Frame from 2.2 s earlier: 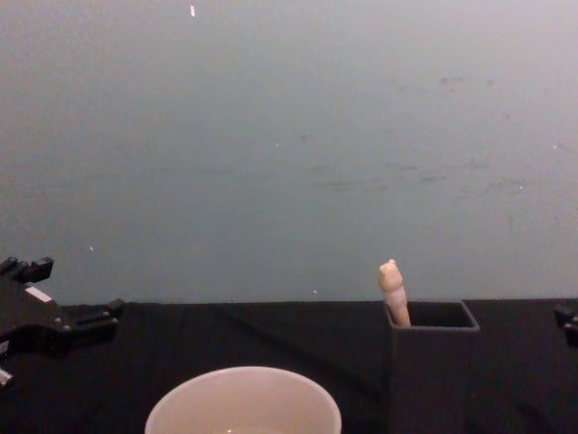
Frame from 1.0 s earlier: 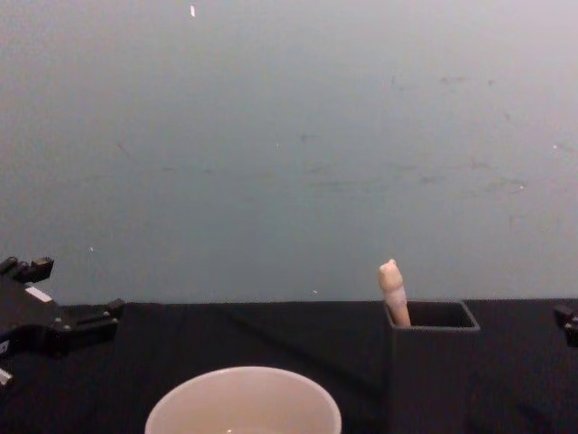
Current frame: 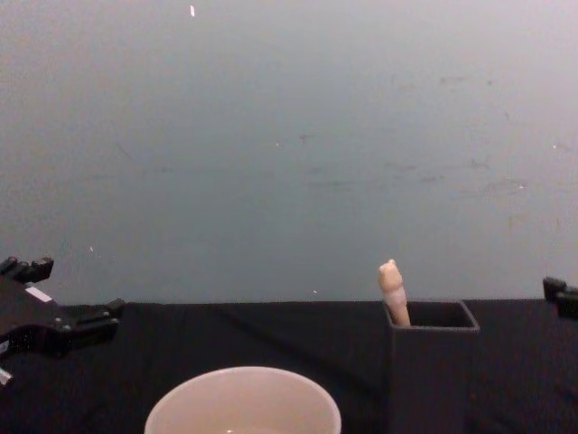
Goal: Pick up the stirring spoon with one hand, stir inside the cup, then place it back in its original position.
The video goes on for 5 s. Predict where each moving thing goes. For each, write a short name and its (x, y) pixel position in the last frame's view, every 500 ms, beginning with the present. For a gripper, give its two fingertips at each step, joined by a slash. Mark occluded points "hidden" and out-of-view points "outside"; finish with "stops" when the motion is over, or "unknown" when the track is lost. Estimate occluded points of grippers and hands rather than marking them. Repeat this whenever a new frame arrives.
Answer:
metal spoon with beige handle: (410, 348) (410, 348) (410, 348) (410, 348) (410, 348) (410, 348) (410, 348) (411, 348) (411, 346) (412, 337) (418, 291)
robot's right gripper: (552, 285)/outside (488, 258)/(547, 235) (410, 282)/(466, 258) (368, 297)/(425, 269) (359, 303)/(415, 273) (359, 300)/(414, 271) (359, 302)/(415, 271) (363, 298)/(409, 274) (377, 291)/(397, 280) (383, 287)/(396, 281) (400, 220)/(414, 216)

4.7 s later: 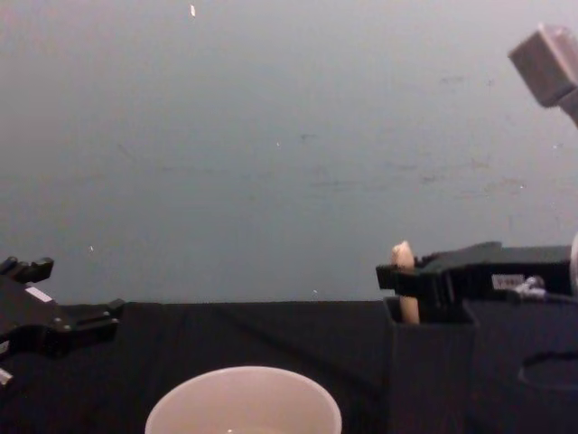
metal spoon with beige handle: (413, 333) (422, 264) (408, 225) (361, 233) (314, 240) (278, 259) (258, 296) (239, 334) (234, 358) (256, 358) (270, 366)
robot's right gripper: (387, 272)/(400, 266) (405, 189)/(418, 185) (406, 122)/(420, 121) (366, 103)/(380, 102) (299, 128)/(314, 126) (248, 199)/(264, 194) (222, 257)/(239, 249) (207, 293)/(223, 284) (212, 299)/(228, 291) (239, 295)/(254, 287) (254, 302)/(269, 293)

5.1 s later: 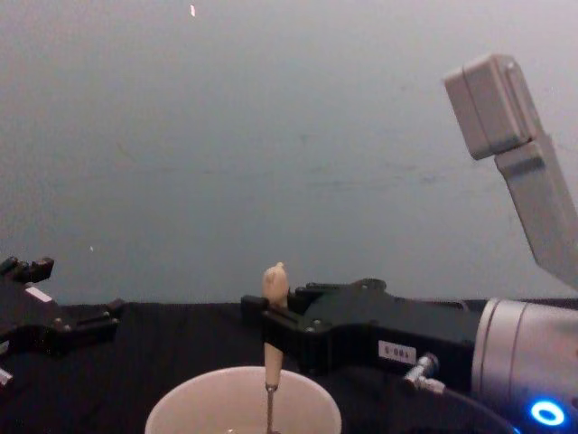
metal spoon with beige handle: (273, 367) (244, 375) (230, 363) (254, 351) (272, 356) (281, 367) (254, 380) (232, 365) (251, 355) (266, 356) (284, 369)
robot's right gripper: (252, 306)/(267, 297) (220, 311)/(236, 301) (211, 302)/(227, 293) (235, 292)/(251, 285) (255, 293)/(270, 286) (266, 308)/(282, 300) (230, 318)/(246, 309) (210, 302)/(226, 294) (235, 296)/(250, 289) (251, 298)/(266, 291) (274, 317)/(289, 310)

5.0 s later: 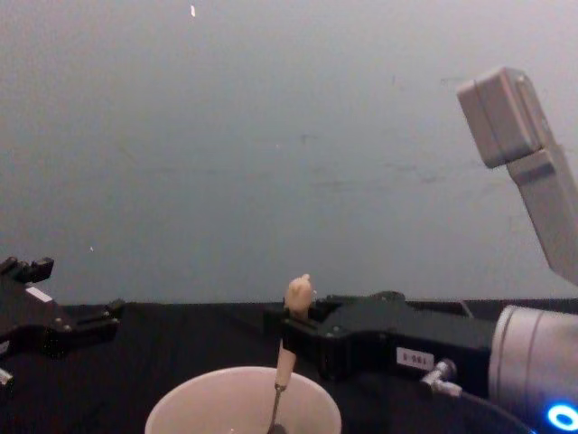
metal spoon with beige handle: (284, 369) (266, 392) (239, 380) (236, 355) (260, 347) (271, 339) (289, 268) (360, 180) (429, 185) (441, 226) (436, 288)
robot's right gripper: (274, 317)/(289, 310) (257, 336)/(273, 327) (228, 322)/(245, 313) (219, 299)/(236, 291) (249, 294)/(265, 288) (257, 283)/(272, 277) (277, 197)/(293, 194) (353, 90)/(368, 91) (419, 112)/(434, 111) (428, 157)/(443, 156) (421, 224)/(436, 222)

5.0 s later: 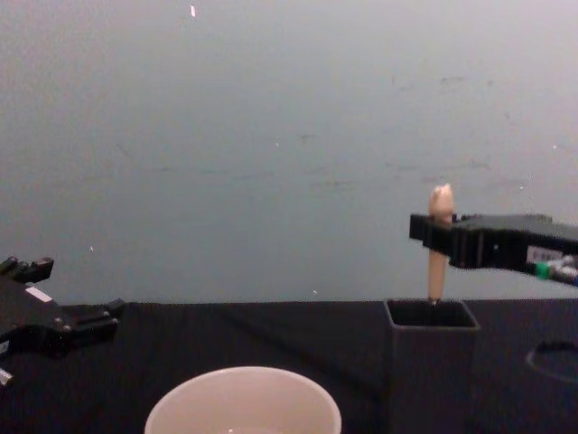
metal spoon with beige handle: (436, 288) (428, 322) (425, 335) (410, 347) stops
robot's right gripper: (421, 224)/(436, 222) (410, 267)/(426, 264) (409, 277)/(424, 274) (394, 278)/(435, 269) (380, 280)/(450, 266) (420, 174)/(493, 175) (484, 242)/(560, 234) (475, 283)/(549, 272) stops

